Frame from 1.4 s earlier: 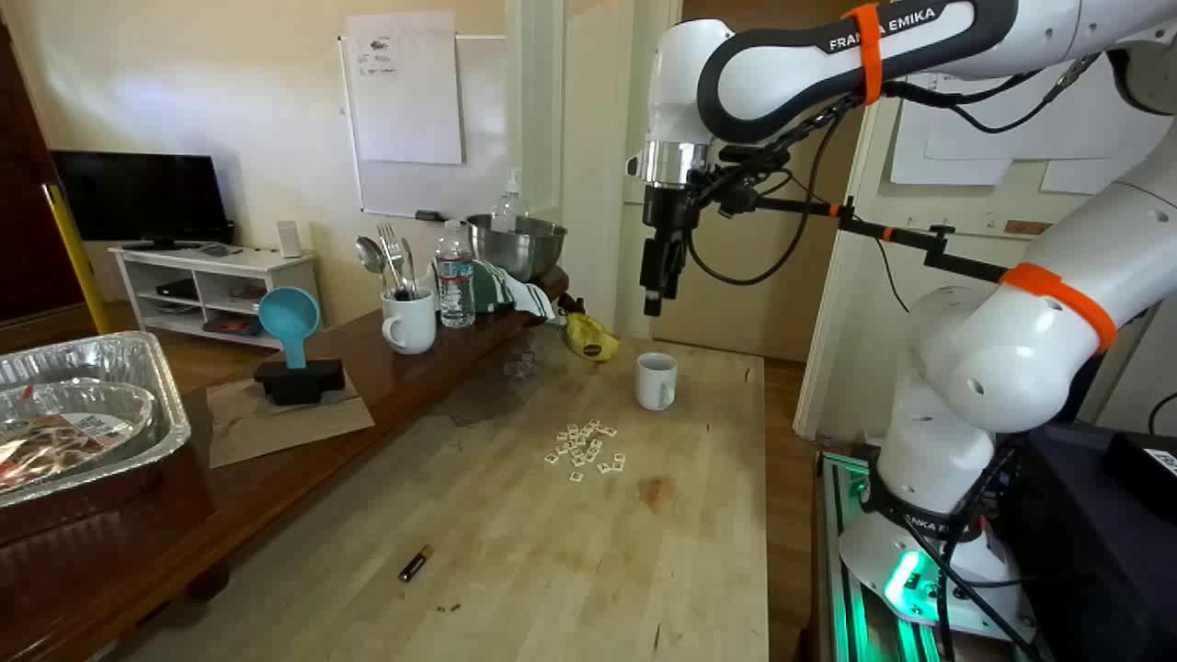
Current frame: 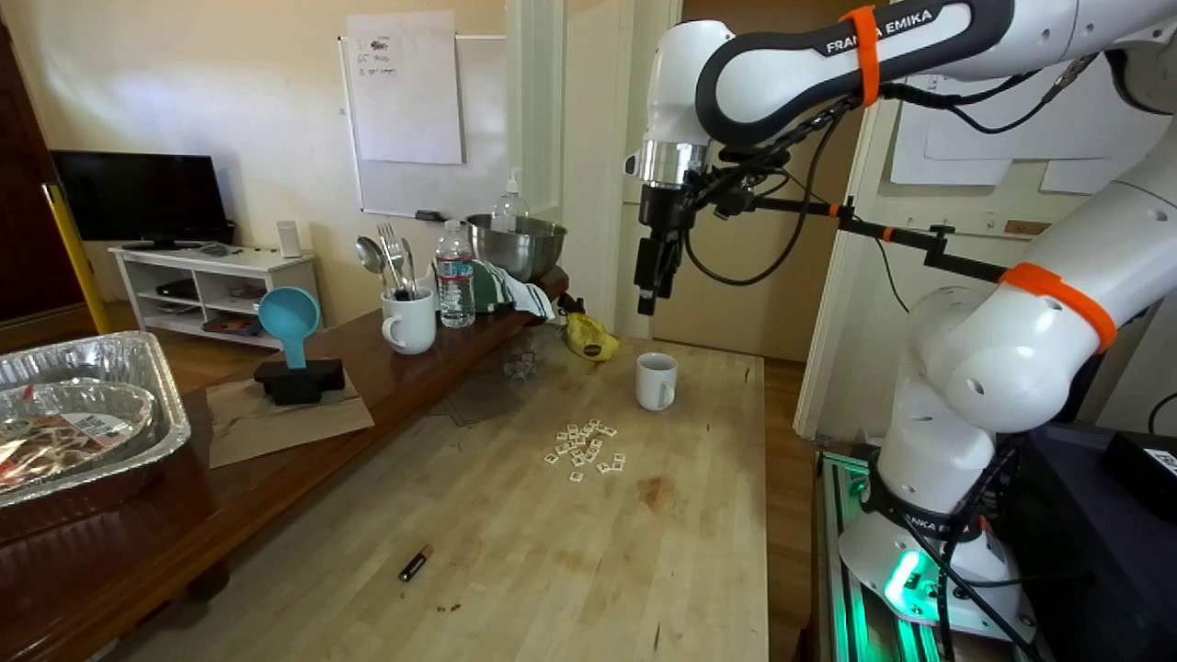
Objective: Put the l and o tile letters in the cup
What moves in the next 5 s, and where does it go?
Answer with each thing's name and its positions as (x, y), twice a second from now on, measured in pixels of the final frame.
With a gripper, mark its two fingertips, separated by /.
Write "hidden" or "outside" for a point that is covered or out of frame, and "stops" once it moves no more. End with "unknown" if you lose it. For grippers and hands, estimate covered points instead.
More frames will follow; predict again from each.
gripper: (664, 298)/(648, 314) (625, 330)/(605, 348) (623, 365)/(603, 386) (624, 365)/(596, 382) (625, 393)/(593, 404) (613, 412)/(583, 420) (605, 428)/(584, 433) (598, 433)/(574, 438) (597, 440)/(578, 445) stops

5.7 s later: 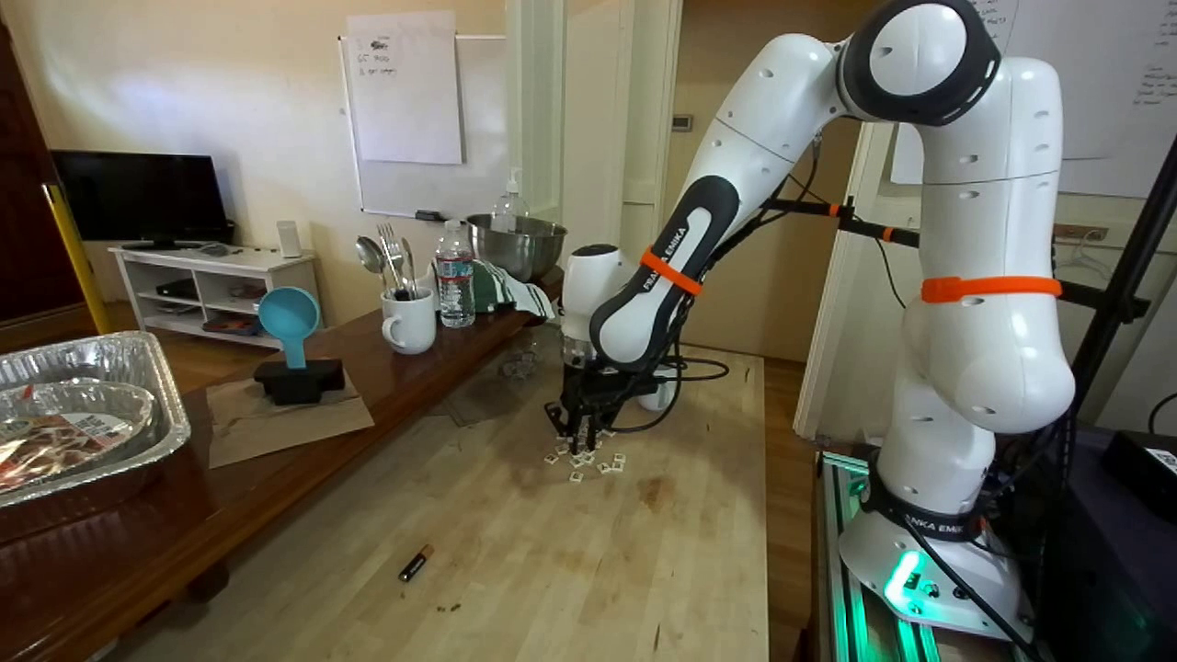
cream letter tile: (574, 447) (565, 457) (554, 468) (535, 485) (522, 498) stops
cream letter tile: (583, 443) (571, 453) (561, 464) (548, 482) (542, 495) stops
gripper: (590, 447)/(574, 451) (574, 452)/(567, 454) (559, 458)/(557, 459) (542, 479)/(542, 479) (535, 497)/(535, 498) (547, 469)/(536, 494) (541, 442)/(529, 480) (544, 459)/(539, 493) (528, 472)/(527, 502) (519, 483)/(519, 511) (516, 493)/(515, 506)

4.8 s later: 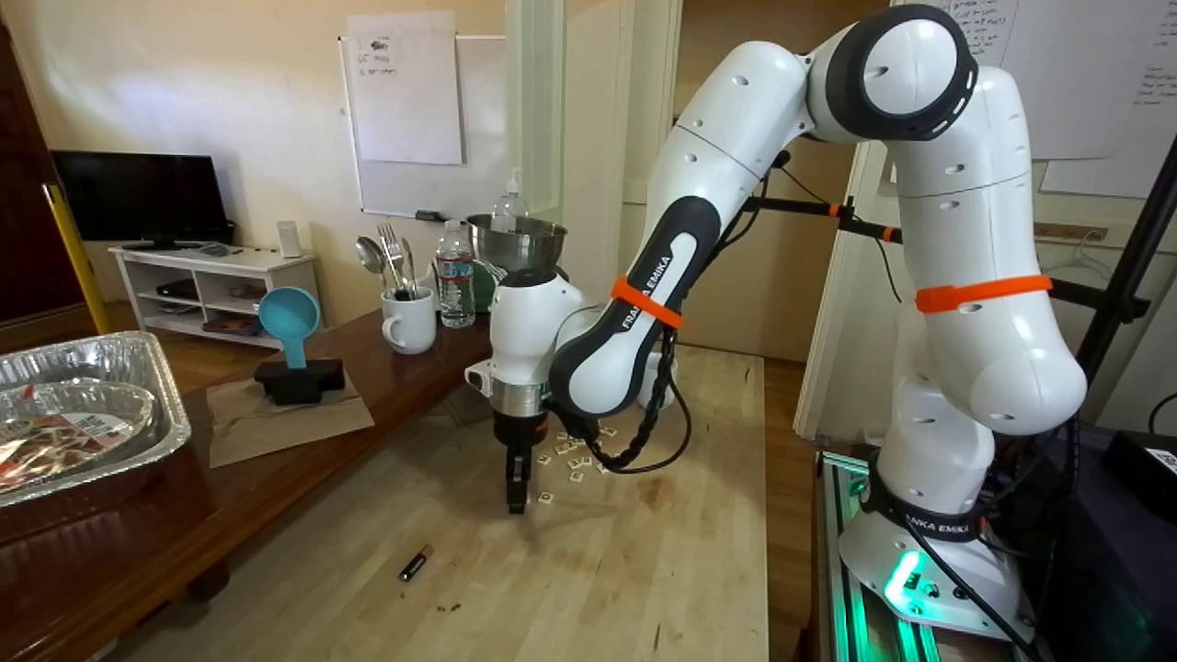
cream letter tile: (524, 500) (526, 495) (543, 409) (598, 346) (641, 335) (651, 348) hidden hidden hidden hidden hidden
gripper: (518, 488)/(517, 510) (519, 491)/(517, 500) (536, 399)/(531, 406) (605, 334)/(598, 339) (643, 329)/(635, 333) (654, 345)/(647, 348) (664, 345)/(641, 355) (633, 333)/(601, 350) (562, 372)/(537, 399) (548, 437)/(535, 463) (546, 465)/(537, 490)

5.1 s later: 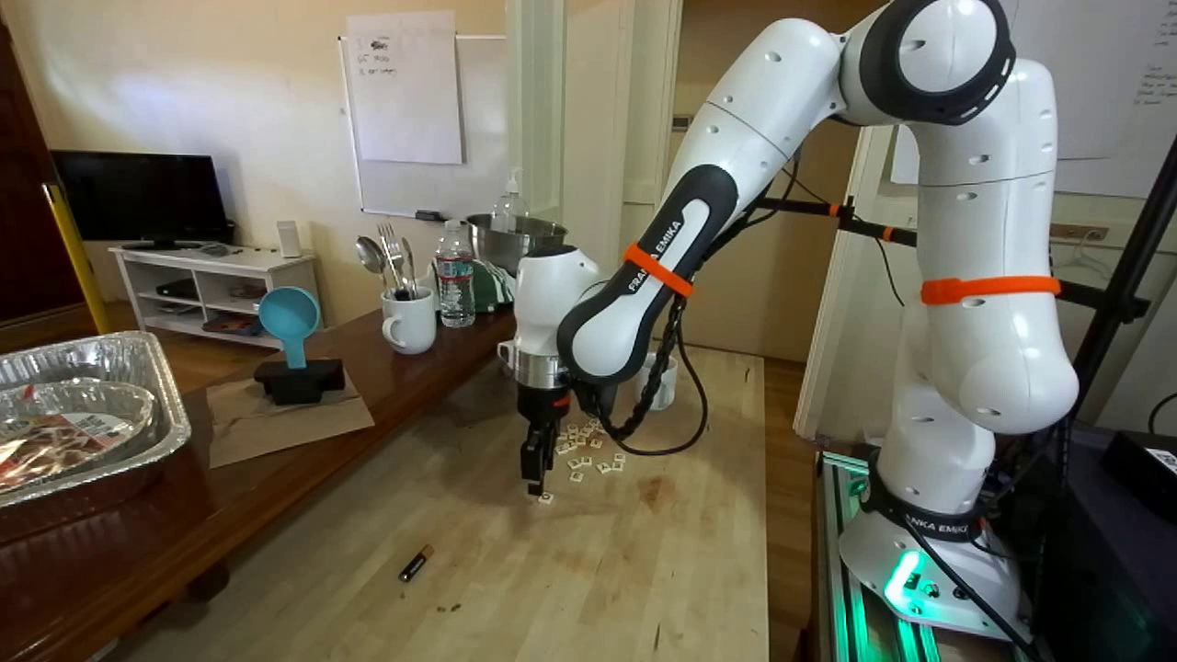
cream letter tile: (546, 496) (546, 496) (546, 496) (550, 463) (555, 407) (592, 354) (640, 339) hidden hidden hidden hidden
gripper: (545, 467)/(537, 491) (544, 479)/(536, 501) (544, 488)/(537, 507) (542, 490)/(539, 499) (540, 434)/(536, 442) (589, 337)/(582, 342) (643, 333)/(636, 336) (673, 340)/(665, 343) (673, 339)/(659, 342) (675, 341)/(646, 350) (659, 342)/(629, 356)

